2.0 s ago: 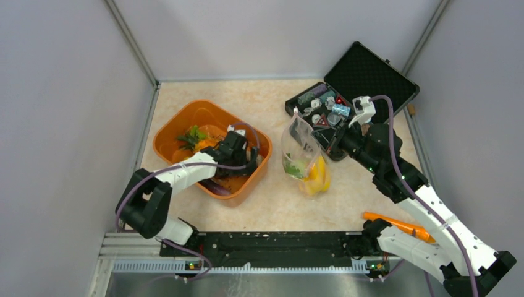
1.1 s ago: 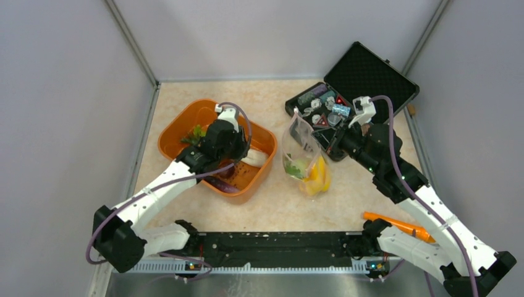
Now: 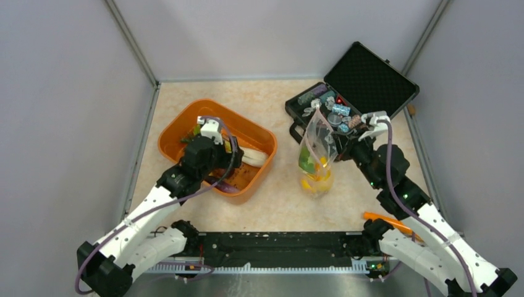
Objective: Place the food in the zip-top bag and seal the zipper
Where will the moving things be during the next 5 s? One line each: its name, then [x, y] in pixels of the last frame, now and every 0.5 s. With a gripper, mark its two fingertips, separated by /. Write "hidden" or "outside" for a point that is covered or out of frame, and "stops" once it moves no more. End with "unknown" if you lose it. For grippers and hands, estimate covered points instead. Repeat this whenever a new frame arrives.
clear zip-top bag: [317, 153] [310, 155] [309, 158] [308, 160] stops
dark red round fruit: [227, 170] [227, 170] [227, 170] hidden hidden hidden hidden [259, 144] [288, 156] [288, 153] [294, 154]
green leafy toy vegetable: [307, 162] [299, 166] [300, 171] [301, 175] [302, 176] [302, 178] stops
robot's left gripper: [221, 150]/[243, 152] [224, 159]/[246, 159] [216, 168]/[237, 163] [217, 165]/[234, 160] [225, 165]/[236, 162] [229, 153]/[241, 150] [237, 145]/[248, 143] [262, 128]/[269, 130] [296, 143]/[303, 149] [293, 138]/[300, 146] [292, 136]/[302, 148]
robot's right gripper: [333, 132]/[333, 132] [315, 132]/[315, 132] [315, 133]/[315, 133] [314, 134]/[314, 134] [316, 135]/[316, 135] [315, 136]/[315, 136] [312, 136]/[312, 136] [305, 139]/[305, 139] stops

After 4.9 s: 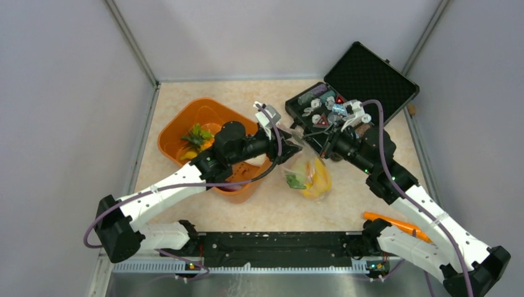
orange plastic tub: [217, 149] [217, 149] [217, 149] [217, 149] [217, 149] [217, 149] [217, 149] [226, 147] [240, 145] stops
dark red round fruit: [292, 152] [300, 162] [300, 162] [301, 156] [301, 152] [299, 153] [297, 154] [296, 155] [300, 153] stops
single yellow banana: [195, 160] [195, 160] [195, 160] hidden hidden [199, 164] [200, 164] [208, 161] [216, 157] stops
toy pineapple: [204, 143] [204, 143] [204, 143] [204, 143] hidden [206, 145] [209, 148] [221, 143] [229, 143] [232, 143] [233, 145]
toy celery stalk: [241, 152] [241, 152] [241, 152] [241, 152] [241, 152] [241, 152] [241, 152] [247, 150] [256, 147] stops
purple eggplant: [225, 185] [225, 185] [225, 185] [225, 185] [225, 185] [225, 185] [225, 185] [231, 182] [240, 180] stops
robot's left gripper: [293, 137]/[302, 147] [292, 136]/[303, 149] [284, 132]/[298, 144] [258, 130]/[280, 143] [216, 138]/[241, 139] [200, 151]/[223, 144] [193, 153]/[214, 143] [223, 138]/[242, 133] [216, 136]/[236, 131] [205, 134]/[220, 130] [203, 143]/[223, 143]

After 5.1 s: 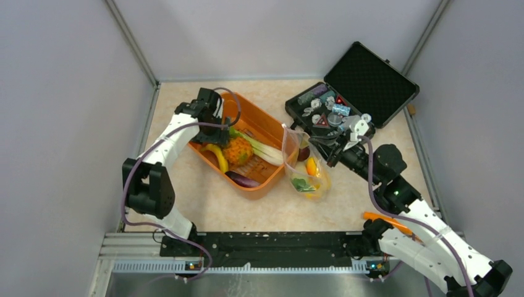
single yellow banana: [218, 156] [218, 156] [218, 156] [220, 156] [223, 152] [223, 140] [228, 132] [242, 124] [277, 131] [298, 132] [305, 142]
toy pineapple: [233, 146] [234, 148] [234, 149] [238, 150] [245, 150] stops
robot's left gripper: [204, 144]/[224, 146] [205, 143]/[223, 150] [204, 146]/[224, 152] [205, 152]/[225, 158] [221, 164]/[229, 165] [220, 141]/[227, 142] [229, 137]/[235, 138] [248, 138]/[251, 142] [293, 146]/[295, 153] [312, 145]/[317, 154] [307, 141]/[316, 156]

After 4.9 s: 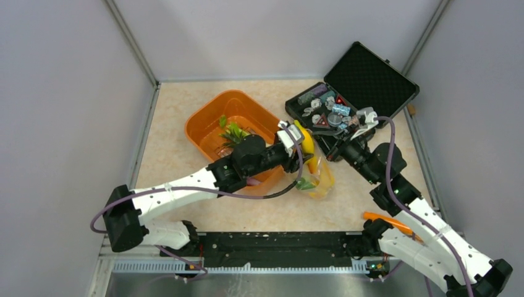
single yellow banana: [305, 140] [310, 154] [310, 158] [310, 163] [309, 171] [310, 171] [312, 168] [312, 165] [313, 166] [313, 170] [313, 172]
yellow banana bunch: [320, 178] [323, 171] [323, 173] [322, 176] [318, 176] [321, 171] [323, 169] [323, 167] [323, 168] [323, 172] [323, 172]
robot's left gripper: [305, 143]/[313, 155] [297, 134]/[314, 155] [250, 123]/[276, 136] [213, 131]/[239, 131] [213, 124]/[238, 123] [213, 119]/[236, 116] [245, 114]/[266, 116] [239, 137]/[260, 139] [234, 148]/[255, 145] [235, 150]/[254, 140] [240, 157]/[260, 148]
robot's right gripper: [313, 132]/[313, 132] [317, 127]/[317, 127] [320, 128]/[320, 128] [313, 137]/[313, 137] [311, 154]/[311, 154] [324, 149]/[325, 149] [327, 141]/[327, 141] [324, 136]/[324, 136] [319, 141]/[319, 141] [316, 146]/[317, 146] [315, 147]/[315, 147]

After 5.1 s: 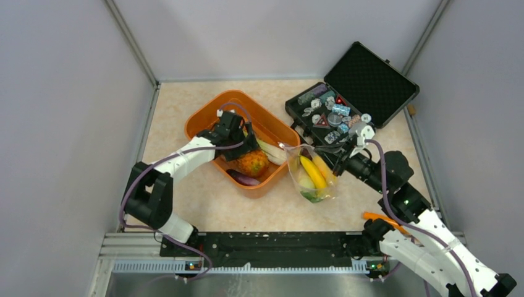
clear zip-top bag: [311, 171] [311, 171] [310, 166] [309, 162] stops
single yellow banana: [313, 172] [312, 172] [312, 170] [311, 167] [309, 164] [308, 163] [312, 165] [311, 167] hidden hidden hidden
toy pineapple: [246, 157] [243, 156] [249, 140] [260, 129] [283, 125] [287, 130] [291, 140] [295, 148] [301, 159] stops
green leafy toy vegetable: [309, 188] [308, 188] [307, 184] [305, 181] [302, 178] [300, 176] [298, 176] [299, 177] [304, 180] stops
robot's left gripper: [241, 156]/[259, 149] [238, 153]/[254, 147] [233, 127]/[249, 123] [257, 123]/[273, 129] [275, 117]/[294, 126] [280, 121]/[300, 131] [283, 132]/[303, 141] [274, 128]/[299, 141] [269, 128]/[294, 143] [258, 150]/[278, 157] [271, 157]/[280, 159]
robot's right gripper: [315, 147]/[315, 147] [314, 147]/[314, 147] [316, 142]/[316, 142] [310, 132]/[310, 132] [305, 128]/[305, 127] [308, 125]/[308, 125] [306, 124]/[306, 124] [308, 125]/[308, 125] [305, 128]/[305, 128] [310, 126]/[311, 126] [311, 126]/[311, 126]

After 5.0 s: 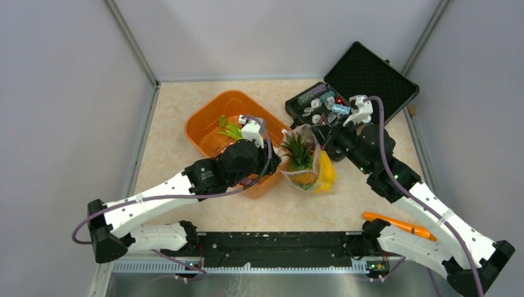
clear zip-top bag: [307, 159] [309, 159] [306, 160] [319, 161] [321, 162] [318, 162] [314, 162] [313, 163] [316, 164] [315, 165] [320, 164]
single yellow banana: hidden hidden [298, 182] hidden hidden hidden hidden [321, 175] hidden hidden hidden
toy pineapple: [300, 160] [305, 158] [305, 150] [319, 154] [319, 161] [312, 161] [307, 159] [309, 158] [321, 160] stops
yellow banana bunch: [325, 173] [327, 173] [305, 191] [328, 182] [340, 177] [339, 178] [334, 177] [323, 181] [305, 189] [306, 184] [326, 185]
green leafy toy vegetable: [304, 181] [306, 181] [292, 177] [313, 180] [321, 185] [317, 185] [310, 183] [304, 181] [302, 178] [302, 180] [309, 180]
robot's left gripper: [271, 157]/[280, 159] [289, 159]/[289, 159] [293, 123]/[293, 123] [311, 140]/[311, 140] [300, 128]/[300, 128] [276, 139]/[295, 148] [279, 158]/[291, 162] [293, 140]/[293, 140] [320, 146]/[320, 146] [315, 143]/[315, 143] [310, 139]/[310, 139]
robot's right gripper: [311, 126]/[311, 126] [314, 128]/[314, 128] [336, 129]/[336, 129] [331, 129]/[331, 129] [329, 130]/[329, 130] [323, 130]/[324, 130] [320, 131]/[320, 131] [329, 133]/[329, 133] [341, 145]/[341, 145] [341, 141]/[342, 141] [338, 142]/[338, 142]

